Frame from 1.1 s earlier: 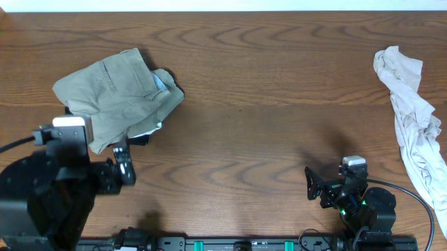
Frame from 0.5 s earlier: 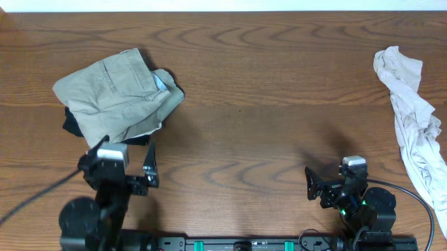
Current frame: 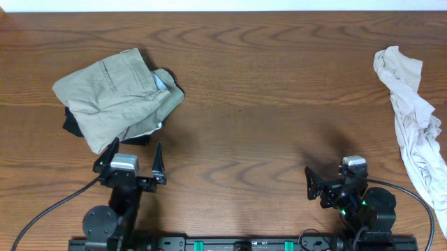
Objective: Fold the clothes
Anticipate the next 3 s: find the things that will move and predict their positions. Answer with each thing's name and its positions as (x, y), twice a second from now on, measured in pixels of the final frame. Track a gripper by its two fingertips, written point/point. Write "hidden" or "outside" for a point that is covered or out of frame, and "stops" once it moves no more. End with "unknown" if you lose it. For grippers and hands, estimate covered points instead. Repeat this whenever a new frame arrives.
robot's left gripper: (120, 138)/(159, 143) (123, 131)/(162, 136) (129, 136)/(167, 141) (131, 139)/(168, 144) stops

